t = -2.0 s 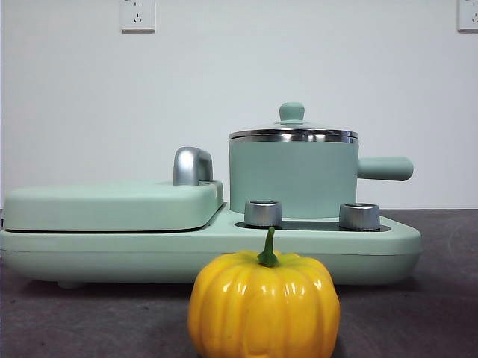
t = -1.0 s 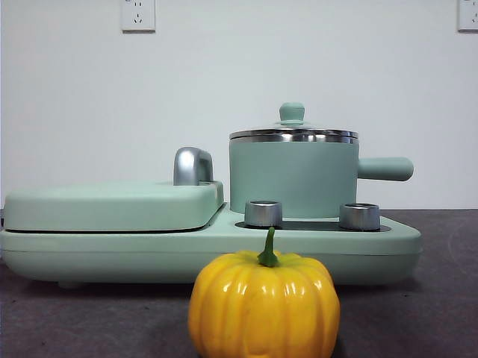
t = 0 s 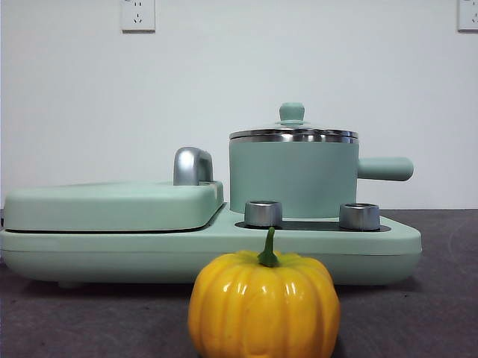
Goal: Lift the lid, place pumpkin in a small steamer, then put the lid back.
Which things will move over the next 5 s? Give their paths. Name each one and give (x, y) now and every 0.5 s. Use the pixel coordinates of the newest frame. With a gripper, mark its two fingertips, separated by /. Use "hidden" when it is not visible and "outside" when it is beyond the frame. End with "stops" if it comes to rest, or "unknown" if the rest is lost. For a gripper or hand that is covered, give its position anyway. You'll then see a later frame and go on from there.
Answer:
glass lid with green knob: (294, 125) (294, 125) (294, 125) (294, 125) (294, 125) (294, 125) (294, 125) (294, 125) (294, 125) (295, 118) (282, 87)
left gripper: outside (33, 19)/(59, 0) (55, 27)/(83, 0) (107, 21)/(138, 0) (175, 40)/(211, 2) (231, 79)/(274, 44) (262, 102)/(305, 85) (274, 114)/(311, 105) (281, 120)/(308, 114) (285, 109)/(306, 106) (273, 73)/(292, 68)

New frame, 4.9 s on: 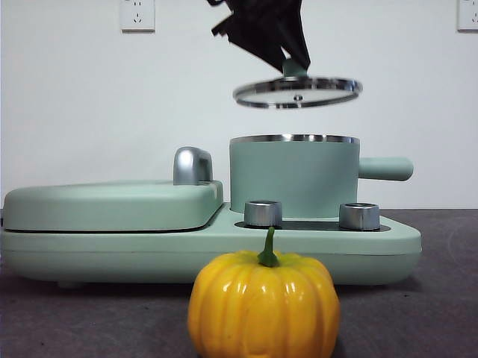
glass lid with green knob: (297, 88) (225, 81) (183, 88) (153, 93) (147, 93) (146, 94) (146, 94) (146, 94) (147, 94) (151, 94) (181, 91)
yellow toy pumpkin: (264, 304) (264, 304) (264, 304) (265, 304) (269, 293) (268, 122) (283, 139) (287, 166) hidden hidden hidden
left gripper: (287, 74)/(307, 69) (218, 68)/(235, 65) (176, 75)/(194, 73) (147, 80)/(165, 78) (141, 81)/(158, 79) (140, 81)/(158, 79) (140, 81)/(158, 79) (140, 81)/(158, 79) (141, 81)/(158, 79) (145, 80)/(163, 79) (172, 76)/(192, 74)
right gripper: outside (379, 53)/(476, 62) (276, 184)/(373, 186) (210, 299)/(314, 279) (210, 329)/(322, 287) (224, 132)/(305, 136) (253, 144)/(312, 151) (258, 175)/(313, 179) (250, 175)/(309, 178) (254, 102)/(313, 111) (325, 0)/(380, 1)

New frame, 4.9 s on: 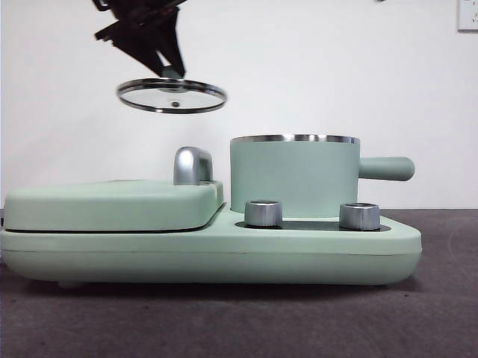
glass lid with green knob: (172, 92) (248, 80) (277, 78) (289, 97) (296, 115) (293, 123) stops
left gripper: (164, 78)/(183, 76) (234, 61)/(258, 60) (261, 58)/(288, 56) (276, 80)/(300, 77) (285, 102)/(307, 98) (282, 115)/(303, 112) (279, 121)/(307, 116) (256, 96)/(295, 77) (200, 34)/(245, 0) outside outside

